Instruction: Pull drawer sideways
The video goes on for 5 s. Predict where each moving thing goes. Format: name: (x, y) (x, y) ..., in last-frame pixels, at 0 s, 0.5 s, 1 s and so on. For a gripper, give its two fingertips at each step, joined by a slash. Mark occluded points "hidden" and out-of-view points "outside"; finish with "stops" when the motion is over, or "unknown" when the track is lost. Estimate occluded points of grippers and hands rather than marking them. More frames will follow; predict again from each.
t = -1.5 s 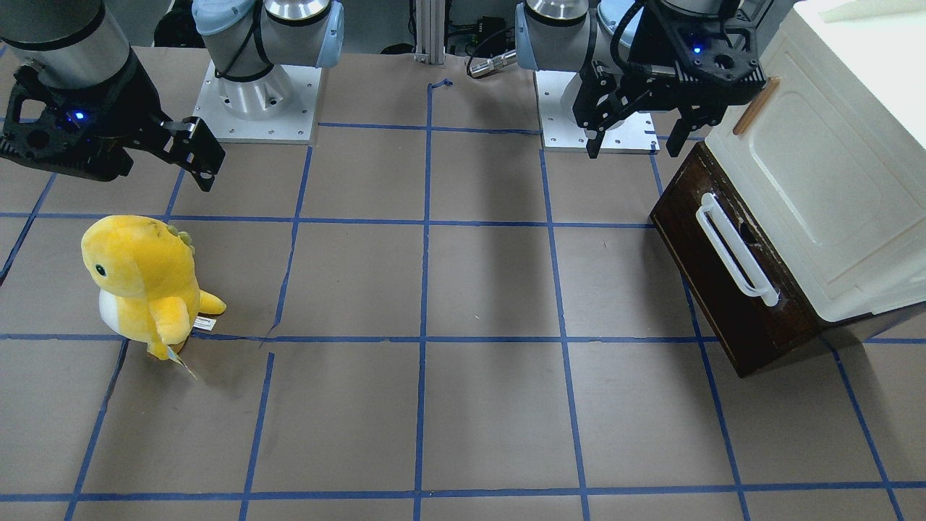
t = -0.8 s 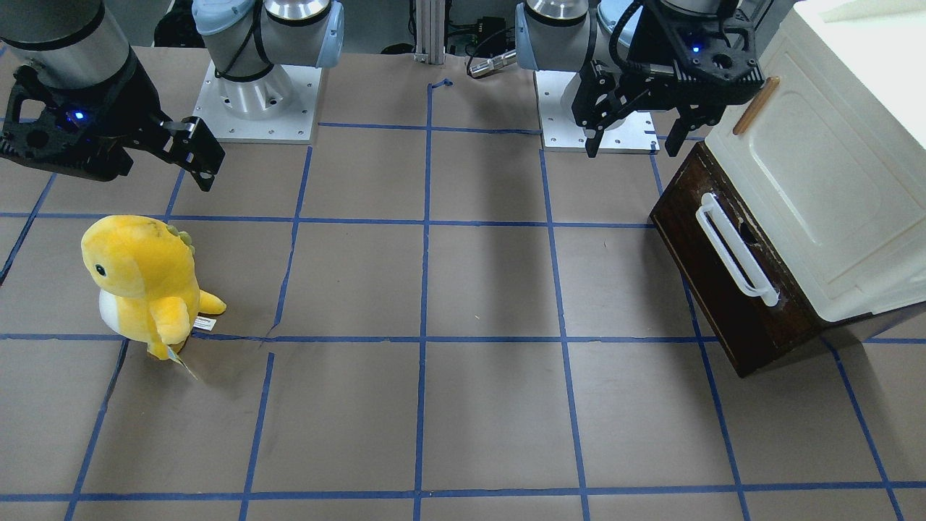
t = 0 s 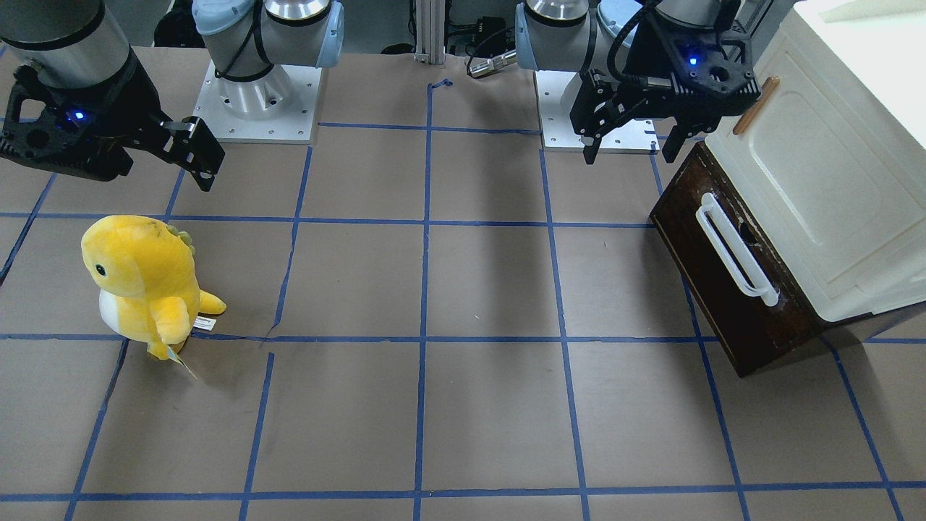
robot's left gripper: (661, 160)/(588, 162) (626, 204)/(560, 207) (629, 225)/(569, 236) (665, 225)/(614, 237) (721, 236)/(677, 245) (743, 244)/(700, 251) (743, 249)/(715, 252) (746, 249)/(723, 252) (739, 252)/(724, 254) (735, 257)/(721, 258) (731, 258)/(719, 259)

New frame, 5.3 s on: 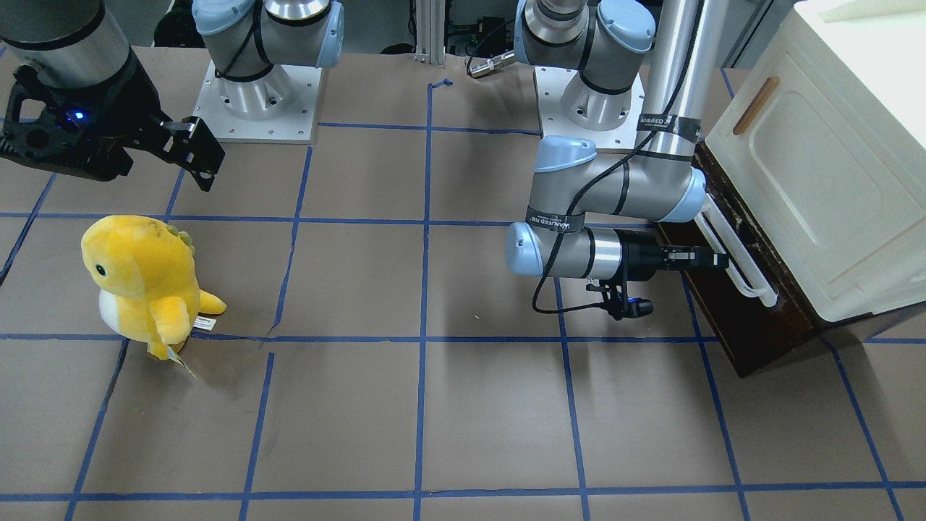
robot's left gripper: (729, 259)/(718, 260) (730, 259)/(717, 260) (745, 257)/(715, 260) (749, 256)/(723, 259) (745, 257)/(731, 258) (743, 257)/(729, 258) (738, 258)/(724, 258) (733, 259)/(720, 260) (727, 260)/(715, 261) (718, 261)/(706, 262) (708, 263)/(697, 263)

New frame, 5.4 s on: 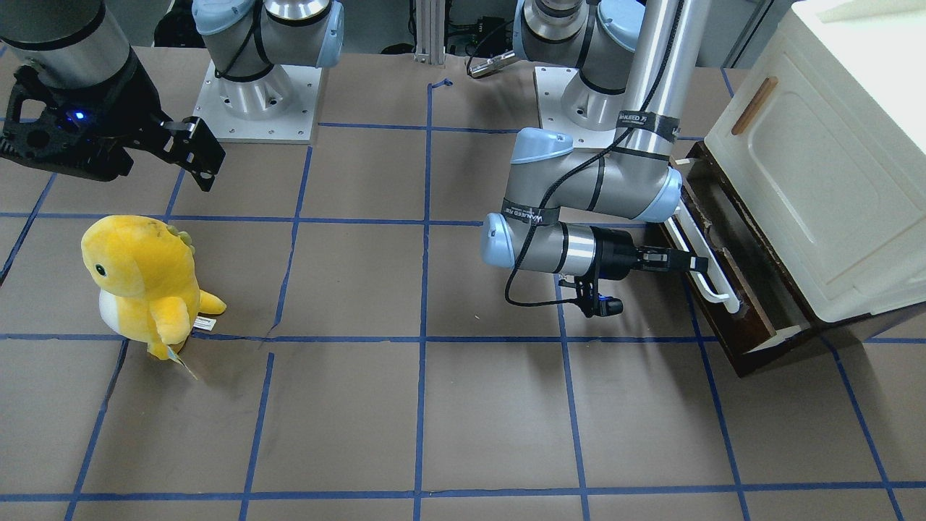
robot's left gripper: (707, 264)/(695, 264) (709, 268)/(697, 268) (701, 266)/(689, 266) (695, 266)/(684, 265) (698, 268)/(686, 268) (697, 270)/(685, 269) (695, 269)/(681, 268) (688, 263)/(651, 266) (654, 227)/(602, 234) (632, 177)/(569, 182) (645, 153)/(577, 152)

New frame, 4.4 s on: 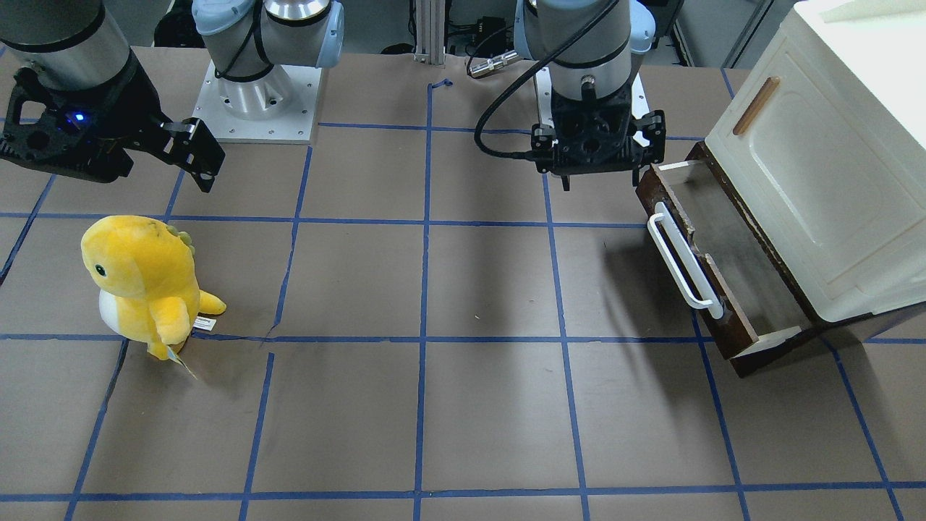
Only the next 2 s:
robot's left gripper: (633, 182)/(571, 188) (641, 153)/(573, 153) (664, 148)/(591, 145) (666, 142)/(593, 139) (666, 140)/(594, 137)

